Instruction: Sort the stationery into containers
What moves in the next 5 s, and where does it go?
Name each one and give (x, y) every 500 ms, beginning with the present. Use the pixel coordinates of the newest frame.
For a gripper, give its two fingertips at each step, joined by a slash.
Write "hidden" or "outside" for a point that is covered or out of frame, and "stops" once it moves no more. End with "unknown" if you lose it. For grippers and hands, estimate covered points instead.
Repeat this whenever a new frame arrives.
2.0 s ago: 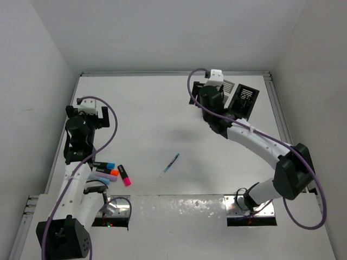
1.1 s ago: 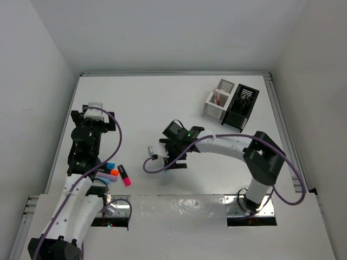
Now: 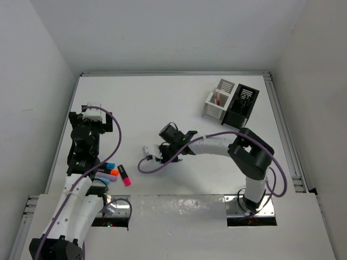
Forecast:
blue pen: (169, 160) (195, 94) (213, 90) (217, 93) (216, 97) hidden (216, 99) stops
black highlighter with pink cap: (124, 175) (124, 175) (124, 175) (124, 175) (124, 175) (124, 175) (124, 175) hidden hidden hidden (175, 99)
robot's left gripper: (81, 113)/(106, 114) (81, 114)/(105, 114) (78, 114)/(102, 113) (81, 115)/(104, 114) (86, 112)/(108, 113) (107, 125)/(119, 139) (126, 160)/(119, 176) (131, 166)/(120, 179) (131, 166)/(128, 170) (160, 114)/(162, 119) (178, 98)/(181, 103)
robot's right gripper: (164, 162)/(164, 161) (194, 89)/(194, 89) (217, 84)/(218, 83) (217, 93)/(218, 93) (215, 88)/(228, 85) (186, 120)/(199, 113) (189, 134)/(202, 126) (195, 134)/(209, 128) (198, 134)/(212, 128) (215, 106)/(232, 104) (211, 89)/(224, 89)

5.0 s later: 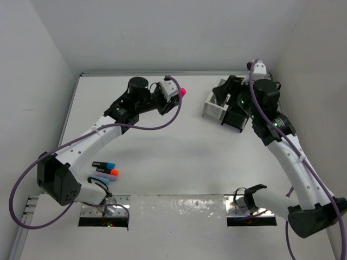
black highlighter with pink cap: (175, 99) (177, 102) (179, 104) (179, 104) (181, 104) (206, 94) (222, 94) (226, 92) (225, 96) stops
robot's left gripper: (177, 98)/(180, 102) (182, 99)/(185, 104) (182, 102)/(184, 107) (182, 103)/(184, 108) (181, 104)/(184, 109) (175, 93)/(187, 111) (165, 93)/(179, 110) (164, 93)/(178, 110) (163, 95)/(178, 111) stops
robot's right gripper: (214, 89)/(227, 89) (189, 95)/(200, 94) (187, 95)/(200, 91) (179, 98)/(190, 94) (181, 97)/(182, 96) (202, 87)/(205, 87) (224, 87)/(226, 89) (229, 86)/(230, 88) (228, 91)/(229, 92) stops

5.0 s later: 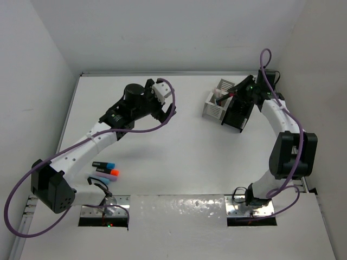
black highlighter with pink cap: (226, 96) (228, 91) (234, 89) (234, 89) hidden hidden hidden (248, 104) stops
robot's left gripper: (162, 95)/(176, 111) (161, 94)/(175, 111) (160, 94)/(174, 110) (160, 94)/(174, 110) (158, 94)/(172, 111) (152, 95)/(168, 111) (149, 95)/(166, 109) (112, 107)/(122, 113) (103, 146)/(106, 162) (106, 154)/(107, 169) (109, 157)/(109, 163)
robot's right gripper: (229, 91)/(231, 92) (232, 85)/(234, 86) (237, 84)/(239, 85) (243, 83)/(245, 84) (249, 70)/(251, 71) (245, 85)/(248, 85) (241, 82)/(252, 84) (205, 90)/(213, 89) (189, 119)/(198, 116) (195, 125)/(204, 122) (196, 125)/(205, 122)

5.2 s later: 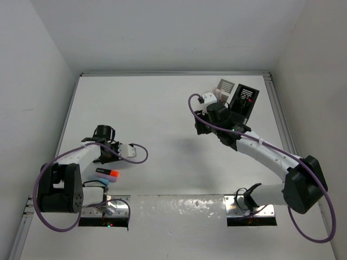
black highlighter with blue cap: (104, 159) (124, 120) (145, 115) (160, 114) (171, 112) hidden hidden (246, 101) hidden hidden hidden
robot's left gripper: (110, 156)/(110, 160) (128, 113)/(130, 118) (159, 108)/(160, 113) (163, 107)/(165, 112) (162, 103)/(167, 117) (132, 102)/(147, 118) (113, 116)/(130, 129) (111, 119)/(128, 131) (101, 141)/(105, 158) (98, 161)/(96, 179) (102, 162)/(100, 179)
robot's right gripper: (196, 125)/(205, 122) (193, 114)/(202, 113) (175, 98)/(182, 98) (162, 107)/(168, 107) (163, 107)/(164, 106) (232, 68)/(234, 69) (250, 78)/(252, 79) (247, 86)/(254, 88) (231, 78)/(245, 80) (225, 92)/(239, 94) (227, 93)/(242, 95)

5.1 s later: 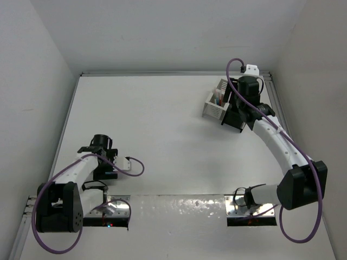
black highlighter with orange cap: hidden hidden (114, 148) (114, 149) (114, 149) (119, 131) (148, 112) (166, 111) (168, 112) hidden hidden
pastel purple highlighter: hidden hidden (117, 152) (118, 154) (119, 158) stops
robot's left gripper: (102, 161)/(101, 177) (120, 145)/(120, 160) (119, 132)/(121, 137) (116, 141)/(119, 146) (115, 147)/(118, 152) (117, 136)/(120, 139) (158, 92)/(160, 98) (174, 105)/(175, 111) (175, 104)/(176, 110) (160, 96)/(169, 117) (129, 115)/(142, 132)
robot's right gripper: (227, 93)/(242, 95) (228, 93)/(242, 95) (227, 93)/(242, 95) (227, 96)/(241, 98) (228, 97)/(242, 99) (222, 100)/(236, 100) (208, 98)/(218, 98) (184, 94)/(190, 94) (175, 102)/(178, 102) (206, 81)/(209, 81) (250, 76)/(252, 76)

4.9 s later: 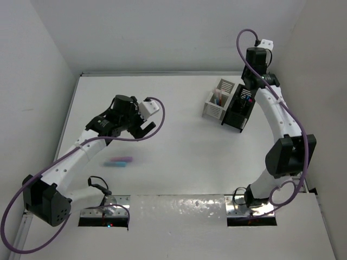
pastel purple highlighter: (120, 159) (120, 159) (120, 159) (120, 159) (120, 159) hidden (137, 117) (153, 99) (159, 104) (167, 109) (189, 97)
robot's left gripper: (133, 113)/(146, 130) (120, 118)/(135, 134) (111, 132)/(121, 146) (106, 147)/(109, 160) (115, 150)/(116, 161) (119, 154)/(120, 163) (124, 150)/(125, 153) (157, 101)/(158, 104) (165, 109)/(166, 112) (164, 109)/(166, 112) (150, 100)/(158, 118)
robot's right gripper: (251, 74)/(253, 74) (249, 84)/(251, 84) (239, 87)/(251, 90) (227, 81)/(241, 83) (225, 92)/(239, 93) (226, 94)/(240, 95) (223, 96)/(238, 97) (180, 97)/(191, 97) (167, 98)/(177, 98) (169, 99)/(171, 100) (197, 86)/(200, 86)

